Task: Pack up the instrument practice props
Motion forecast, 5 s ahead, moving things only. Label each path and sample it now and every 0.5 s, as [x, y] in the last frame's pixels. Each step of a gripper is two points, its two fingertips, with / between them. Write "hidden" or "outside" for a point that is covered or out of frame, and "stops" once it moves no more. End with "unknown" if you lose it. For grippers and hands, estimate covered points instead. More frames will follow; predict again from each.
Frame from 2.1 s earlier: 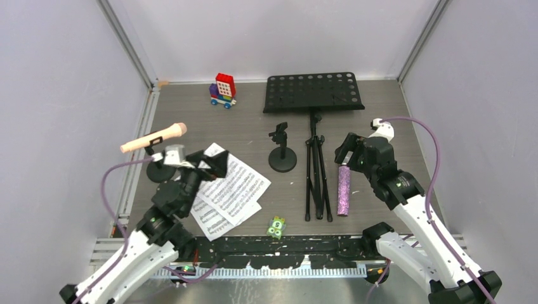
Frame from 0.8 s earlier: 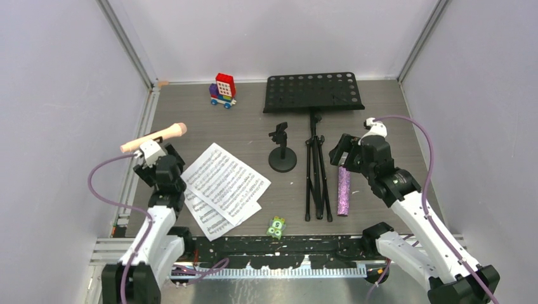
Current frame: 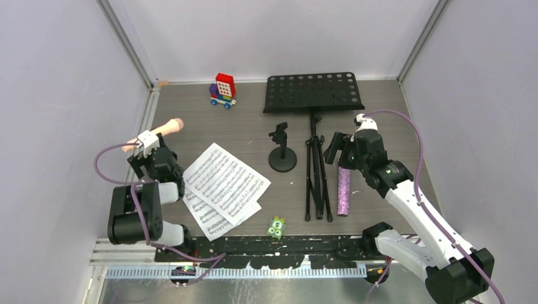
peach-colored microphone: [153, 135] [152, 134] [150, 125] [157, 117] [194, 134] [219, 151] [221, 158] [221, 161] [220, 162] [221, 165] [227, 171]
black round-base microphone stand: [158, 161] [159, 159] [162, 148] [174, 142] [200, 157] [216, 171] [214, 177] [212, 179] [210, 179] [209, 182] [210, 187]
robot's left gripper: [130, 162]/[148, 148] [138, 152]/[148, 145] [143, 146]/[149, 143] [155, 123]/[162, 121] [209, 140]/[214, 143] [221, 152]/[226, 156] [222, 157]/[226, 162] [221, 160]/[225, 164] [219, 159]/[224, 164] [216, 162]/[221, 166] [219, 166]/[224, 170]
robot's right gripper: [325, 154]/[347, 157] [324, 154]/[345, 157] [324, 153]/[345, 156] [329, 145]/[350, 148] [307, 148]/[319, 136] [248, 175]/[259, 155] [232, 178]/[245, 160] [223, 183]/[232, 169] [222, 182]/[228, 173] [224, 185]/[229, 176] [230, 187]/[235, 178]

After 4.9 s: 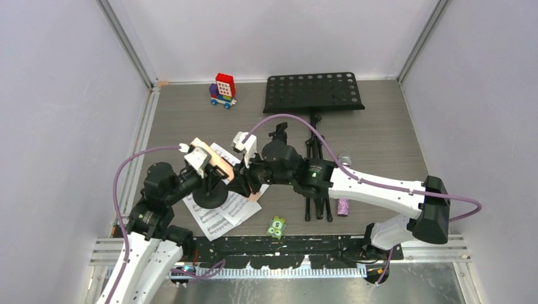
peach-colored microphone: [226, 170] [234, 178] [259, 204] [286, 202] [313, 178] [337, 169] [335, 177] stops
black round-base microphone stand: [210, 186] [209, 189] [204, 180] [201, 175] [201, 175] [201, 175] [201, 175] [204, 164] [218, 147] [236, 131] [246, 129]
robot's left gripper: [219, 165]/[224, 170] [218, 168]/[223, 172] [208, 163]/[214, 166] [201, 157]/[207, 159] [200, 157]/[207, 159] [200, 157]/[207, 159] [200, 157]/[207, 159] [200, 153]/[206, 154] [217, 128]/[223, 130] [237, 114]/[241, 116] [250, 115]/[254, 118]
robot's right gripper: [230, 187]/[235, 178] [237, 196]/[242, 187] [259, 215]/[264, 206] [282, 221]/[288, 213] [306, 190]/[316, 188] [329, 182]/[339, 184] [327, 180]/[339, 182] [325, 171]/[339, 173] [326, 170]/[339, 172] [324, 177]/[336, 180] [320, 177]/[333, 180]

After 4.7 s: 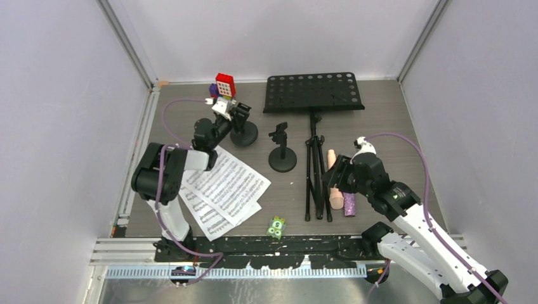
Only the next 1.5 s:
robot's left gripper: [243, 110]/[248, 113] [249, 114]/[259, 120] [231, 123]/[251, 132] [197, 130]/[222, 126]
robot's right gripper: [322, 177]/[335, 180] [319, 178]/[331, 181] [320, 176]/[334, 178] [329, 166]/[354, 173]

